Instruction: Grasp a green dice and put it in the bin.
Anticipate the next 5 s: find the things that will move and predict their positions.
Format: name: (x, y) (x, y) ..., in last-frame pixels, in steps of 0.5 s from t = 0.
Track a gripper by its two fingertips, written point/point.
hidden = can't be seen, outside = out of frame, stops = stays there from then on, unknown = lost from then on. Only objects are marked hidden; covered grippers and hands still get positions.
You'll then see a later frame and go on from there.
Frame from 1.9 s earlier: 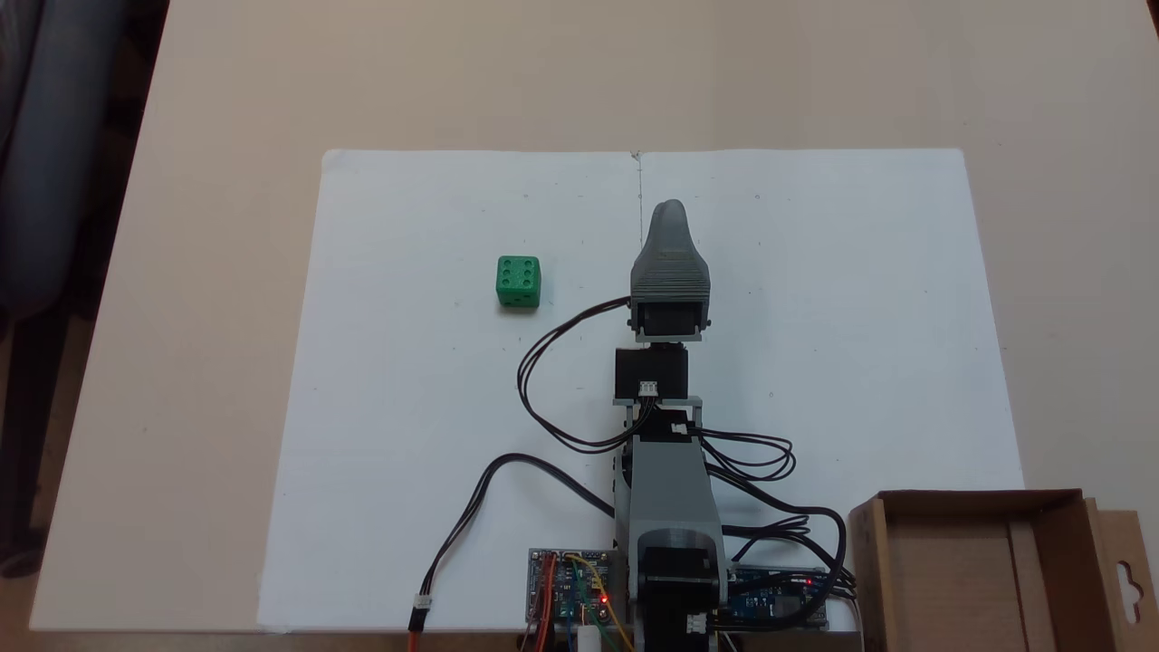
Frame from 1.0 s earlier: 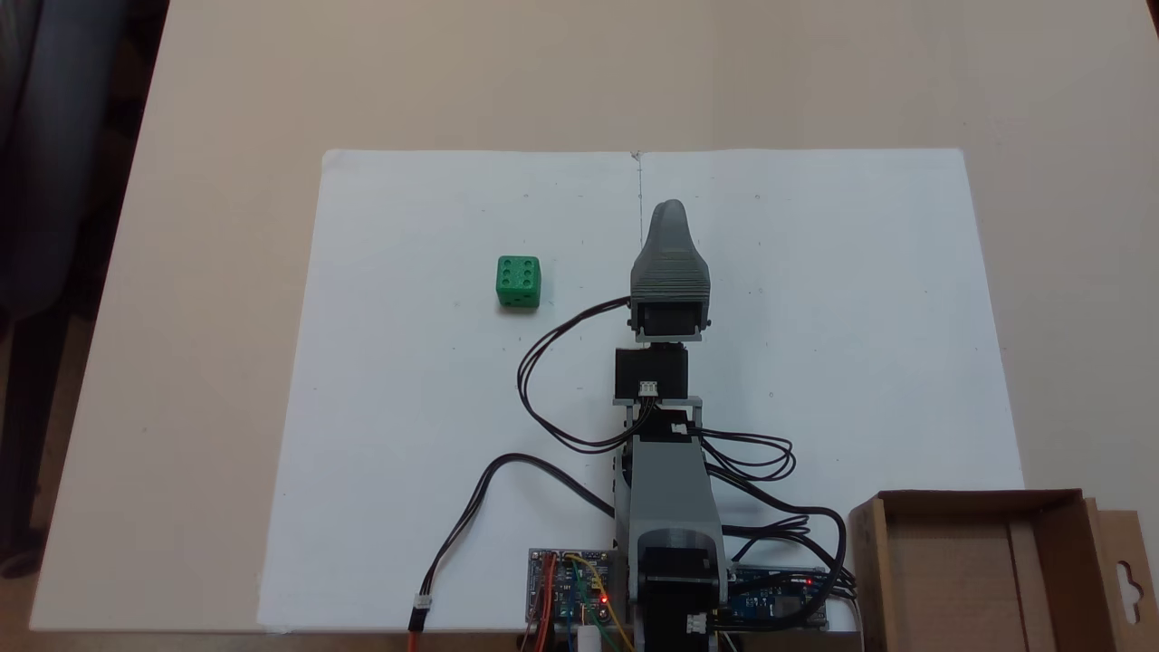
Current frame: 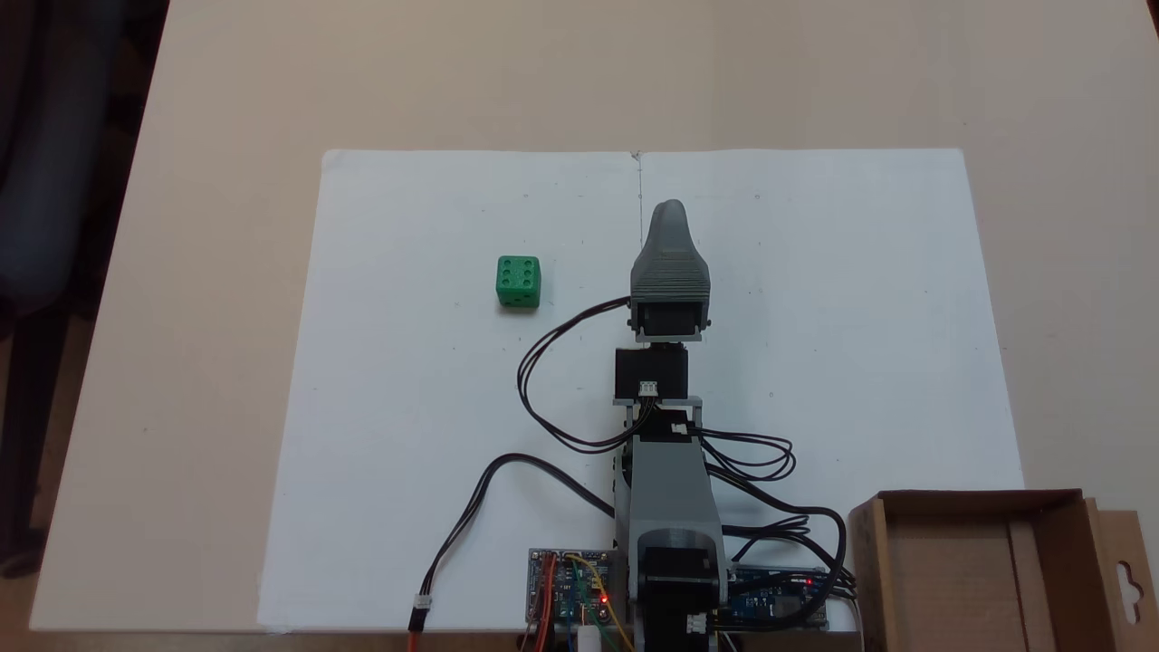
gripper: (677, 225)/(670, 214) (676, 173)/(669, 192) (655, 170)/(651, 225) (643, 200)/(635, 266) (630, 191)/(608, 256) (549, 138)/(536, 208) (503, 138)/(493, 208) (498, 161)/(489, 226) (505, 176)/(495, 237) (510, 184)/(495, 244) (503, 185)/(487, 245)

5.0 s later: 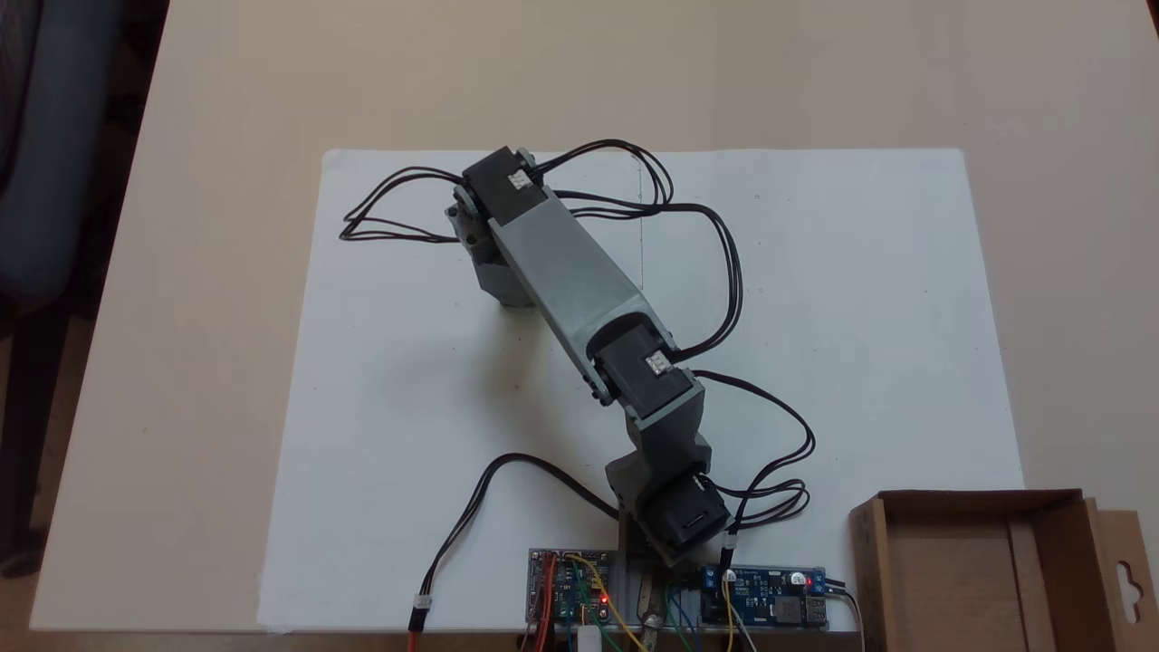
gripper: (503, 185)/(487, 245) (498, 181)/(481, 239) (488, 187)/(473, 246) (487, 190)/(473, 248) (488, 201)/(478, 258) (501, 200)/(489, 255) (507, 218)/(496, 271) (501, 230)/(493, 279) (503, 231)/(494, 278) (503, 236)/(495, 279) (503, 239)/(497, 267)

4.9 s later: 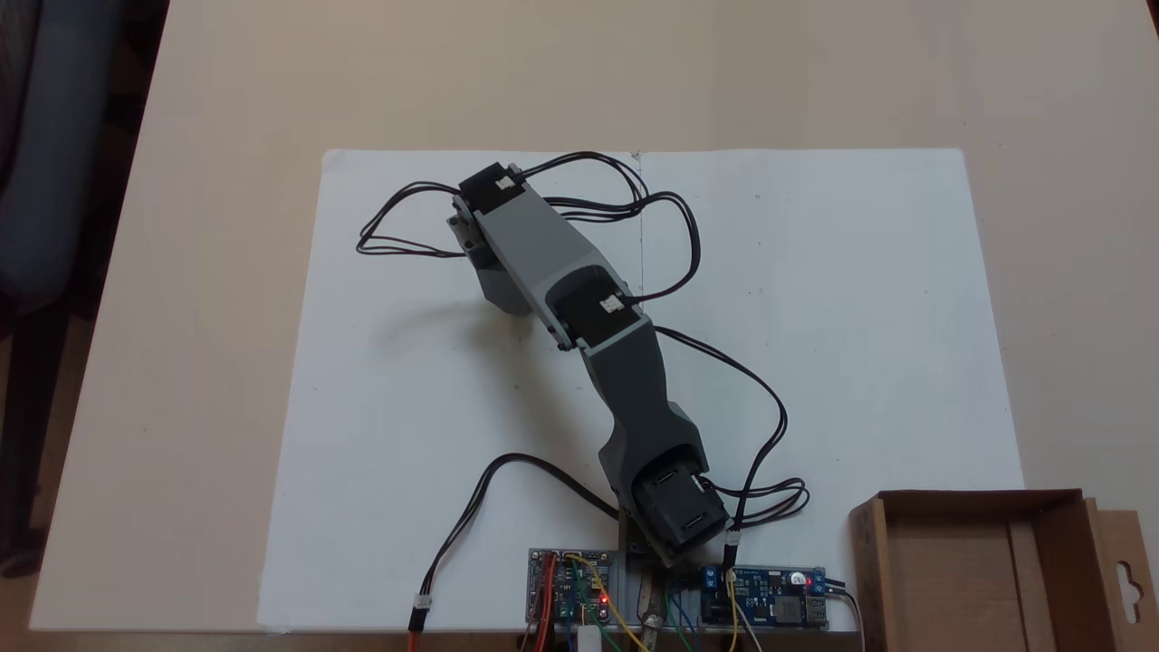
gripper: (502, 241)/(496, 268) (535, 200)/(526, 229) (747, 122)/(727, 151) (1064, 292)/(1026, 314) (1085, 581)/(1036, 579) (1079, 546)/(1033, 549) (1108, 562)/(1054, 564) outside/(1099, 543) (1017, 130)/(953, 182) outside/(682, 34) (656, 92)/(645, 153)

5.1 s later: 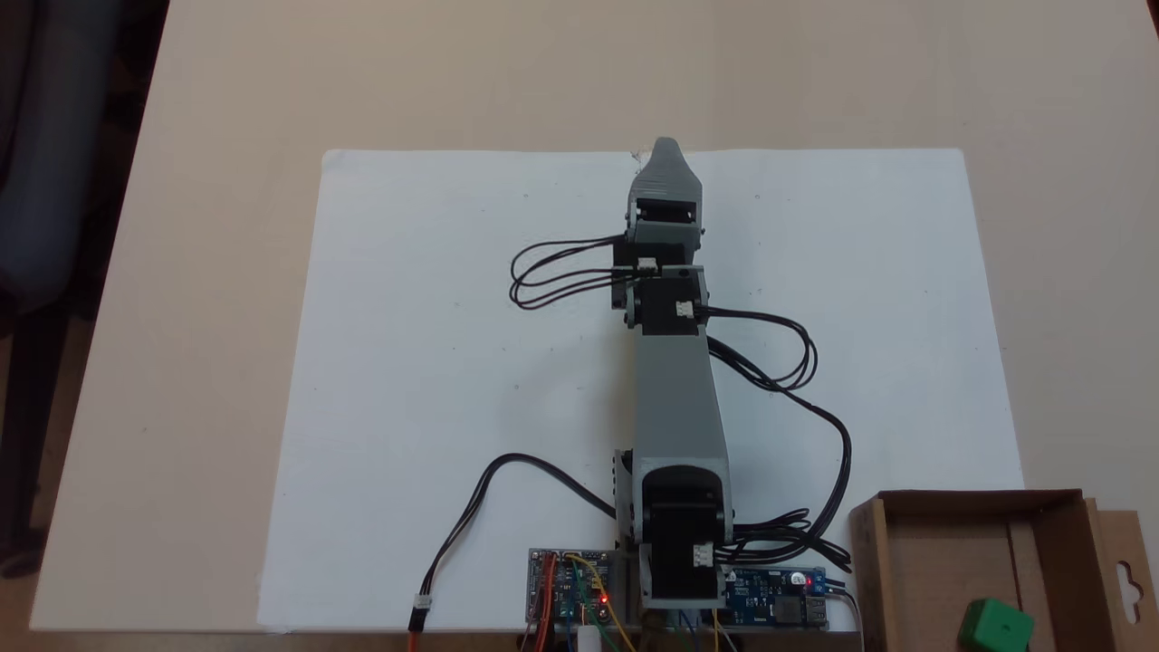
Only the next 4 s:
gripper: (665, 97)/(652, 155) (692, 75)/(665, 114) (669, 156)/(657, 179) (689, 191)/(676, 203) (698, 207)/(680, 217) (680, 205)/(667, 216) (670, 205)/(661, 217) stops

